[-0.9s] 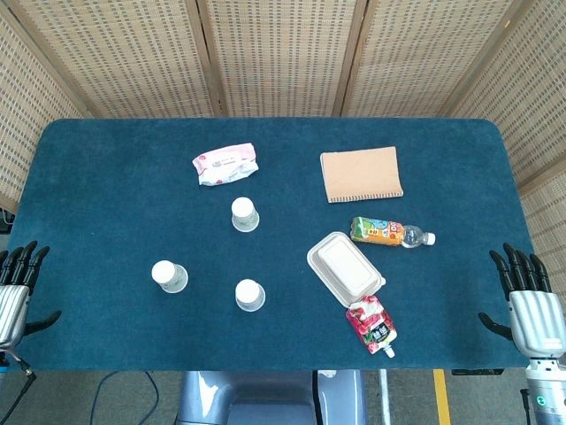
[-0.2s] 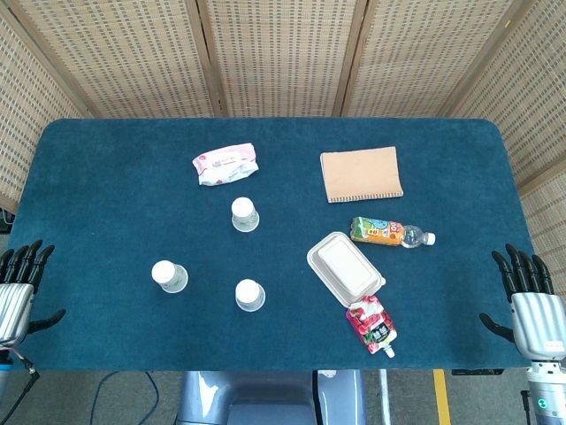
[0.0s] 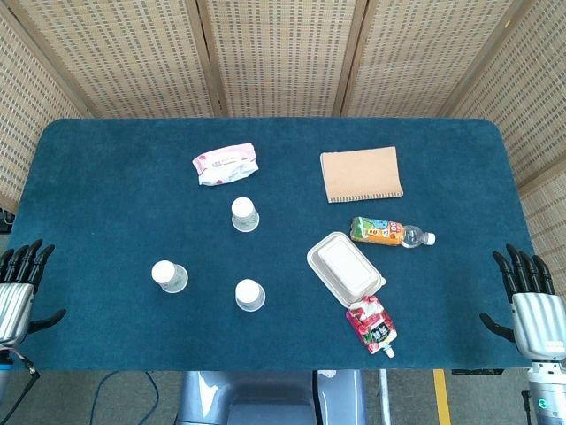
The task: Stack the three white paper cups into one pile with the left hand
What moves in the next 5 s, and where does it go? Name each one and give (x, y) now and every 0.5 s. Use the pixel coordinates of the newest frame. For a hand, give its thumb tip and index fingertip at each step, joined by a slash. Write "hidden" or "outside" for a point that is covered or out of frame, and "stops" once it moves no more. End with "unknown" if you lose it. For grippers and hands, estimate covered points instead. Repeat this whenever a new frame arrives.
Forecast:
white paper cup: (169, 276) (169, 276) (169, 276) (169, 276) (169, 276) (170, 276) (188, 272) (219, 278) (238, 284) (248, 291) (249, 294)
left robot hand: (65, 311)/(54, 245) (65, 311)/(54, 245) (91, 305)/(94, 256) (126, 297)/(135, 251) (153, 291)/(165, 252) (164, 283)/(174, 255) (179, 281)/(191, 253) (207, 287)/(221, 259) (226, 294)/(243, 264) (226, 292)/(244, 251) (201, 258)/(215, 212)

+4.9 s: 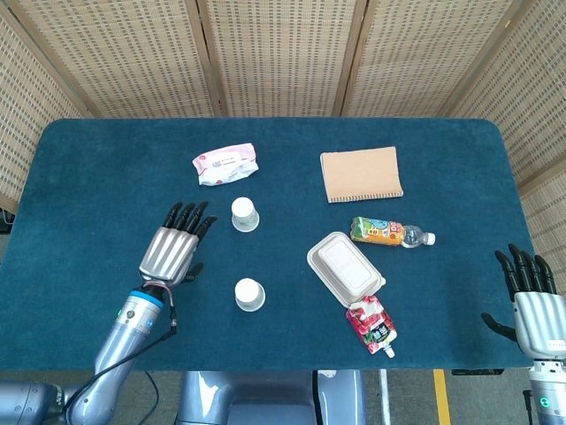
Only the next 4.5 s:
white paper cup: (245, 214) (245, 214) (245, 214) (245, 214) (244, 217) (247, 220) (238, 249) (232, 274) (239, 284) (249, 293)
left robot hand: (203, 264)/(217, 218) (197, 233)/(209, 190) (215, 228)/(226, 184) (232, 226)/(241, 184) (237, 226)/(246, 189) (240, 229)/(249, 193) (226, 258)/(242, 221) (219, 281)/(238, 248) (225, 291)/(244, 258) (237, 297)/(264, 252)

